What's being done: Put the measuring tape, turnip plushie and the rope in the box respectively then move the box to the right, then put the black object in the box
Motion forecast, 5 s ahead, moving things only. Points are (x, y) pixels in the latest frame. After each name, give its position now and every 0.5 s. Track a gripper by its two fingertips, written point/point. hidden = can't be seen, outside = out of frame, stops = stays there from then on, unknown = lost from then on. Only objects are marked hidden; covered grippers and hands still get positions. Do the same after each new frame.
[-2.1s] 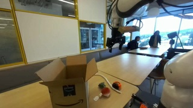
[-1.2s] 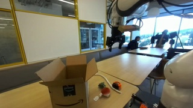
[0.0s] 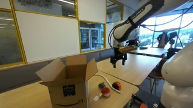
orange and black measuring tape: (117, 86) (117, 86) (117, 86) (117, 86) (117, 86) (117, 86) (117, 86) (117, 86) (117, 86) (117, 84) (116, 79)
gripper: (123, 65)/(115, 68) (125, 71)/(119, 74) (123, 74)/(118, 77) (121, 77)/(116, 81) (119, 80)/(114, 83) (119, 81)/(114, 83) (121, 82)/(115, 85) (122, 85)/(116, 87) (122, 85)/(116, 88) (121, 84)/(116, 87) (120, 82)/(116, 85)

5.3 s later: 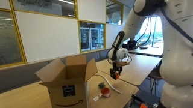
orange and black measuring tape: (115, 76) (109, 63) (102, 51) (91, 47) (82, 56) (78, 68) hidden hidden hidden hidden hidden
open cardboard box: (68, 83) (68, 83) (68, 83) (68, 83) (68, 83) (69, 83) (74, 83) (76, 83) stops
gripper: (119, 75)/(114, 77) (113, 62)/(107, 64) (106, 50)/(99, 52) (95, 46)/(86, 48) (87, 55)/(78, 57) (83, 69)/(74, 71) (83, 70)/(72, 72) (82, 61)/(71, 62) (92, 40)/(81, 40) (113, 33)/(102, 33) (124, 47)/(113, 48)

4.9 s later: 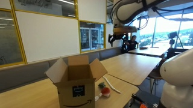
turnip plushie: (104, 90) (104, 90) (104, 90) (104, 90) (104, 90) (104, 90) (104, 90) (105, 90) (105, 90) (107, 83) (107, 74)
gripper: (122, 45)/(112, 46) (127, 61)/(117, 62) (124, 73)/(114, 72) (118, 79)/(108, 78) (116, 87)/(106, 87) (112, 91)/(103, 91) (110, 90)/(102, 92) (108, 91)/(104, 92) (107, 91)/(105, 91) (108, 87)/(107, 88) (110, 74)/(108, 74)

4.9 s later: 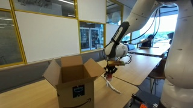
turnip plushie: (109, 76) (100, 63) (92, 55) (86, 57) (84, 67) (85, 72) hidden hidden hidden hidden hidden
gripper: (110, 77)/(109, 77) (102, 61)/(101, 61) (92, 53)/(91, 53) (87, 56)/(85, 57) (85, 67)/(83, 67) (89, 74)/(81, 75) (89, 69)/(79, 70) (91, 55)/(80, 55) (103, 42)/(93, 41) (116, 44)/(107, 43) (120, 55)/(111, 56)

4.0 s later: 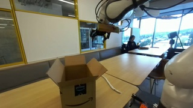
gripper: (103, 42)/(93, 41) (116, 44)/(107, 43) (120, 55)/(111, 56) (117, 63)/(110, 65) (114, 68)/(107, 69) (112, 72)/(105, 74) (112, 77)/(105, 78) (112, 80)/(106, 82) (110, 78)/(104, 79) (111, 78)/(105, 80) (110, 80)/(106, 81)

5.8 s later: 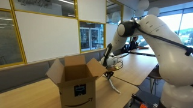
white rope: (110, 81) (110, 77) (106, 68) (99, 56) (91, 49) (83, 42) (83, 49) (84, 56) (84, 66) hidden hidden
gripper: (110, 79)/(109, 80) (111, 72)/(110, 73) (107, 60)/(105, 60) (101, 46)/(99, 46) (92, 33)/(91, 33) (83, 25)/(82, 24) (82, 27)/(80, 27) (85, 39)/(83, 39) (84, 50)/(83, 50) (85, 59)/(80, 59) (88, 60)/(78, 62)

